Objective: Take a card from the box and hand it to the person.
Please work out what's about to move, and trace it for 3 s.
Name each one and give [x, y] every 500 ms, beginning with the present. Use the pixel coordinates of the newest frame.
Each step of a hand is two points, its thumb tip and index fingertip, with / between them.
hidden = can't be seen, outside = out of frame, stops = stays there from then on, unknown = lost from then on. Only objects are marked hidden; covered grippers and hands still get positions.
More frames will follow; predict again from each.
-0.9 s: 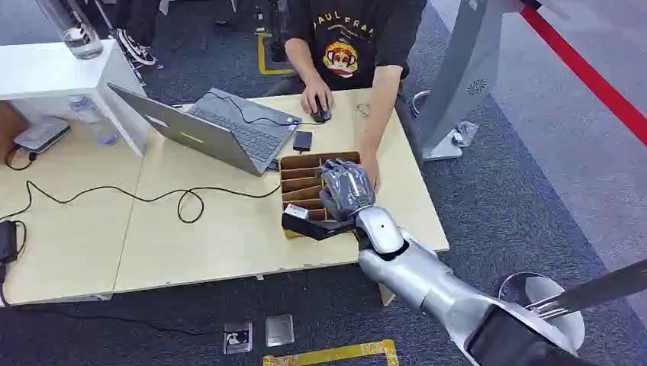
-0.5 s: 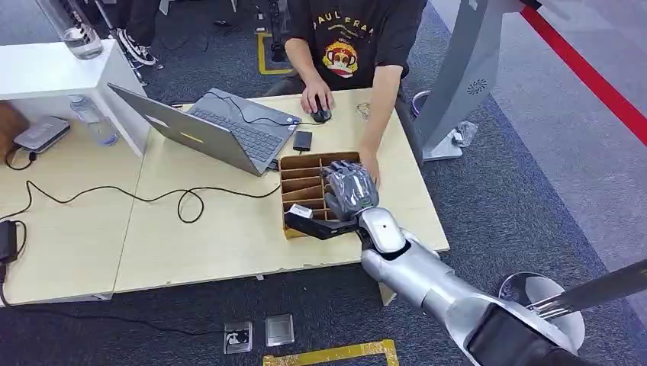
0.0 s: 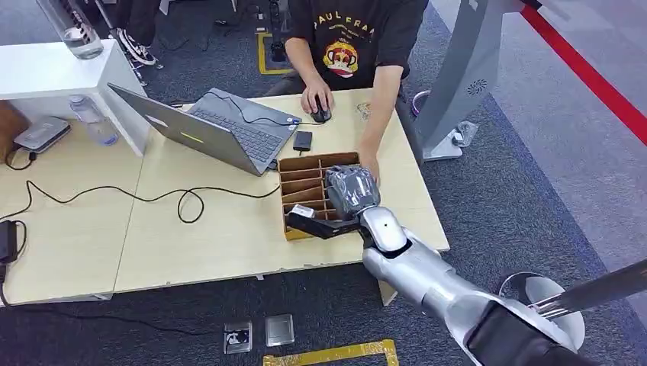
robot hand: [330, 187]/[327, 177] [330, 186]/[328, 176] [328, 175]/[328, 165] [319, 158]/[319, 151] [314, 152]/[314, 142] [309, 146]/[308, 134] [306, 151]/[305, 125]
human hand on the right: [362, 173]/[375, 192] [362, 173]/[375, 192] [360, 169]/[371, 187] [359, 107]/[372, 140] [337, 112]/[341, 144] [316, 116]/[310, 149] [321, 111]/[318, 128]

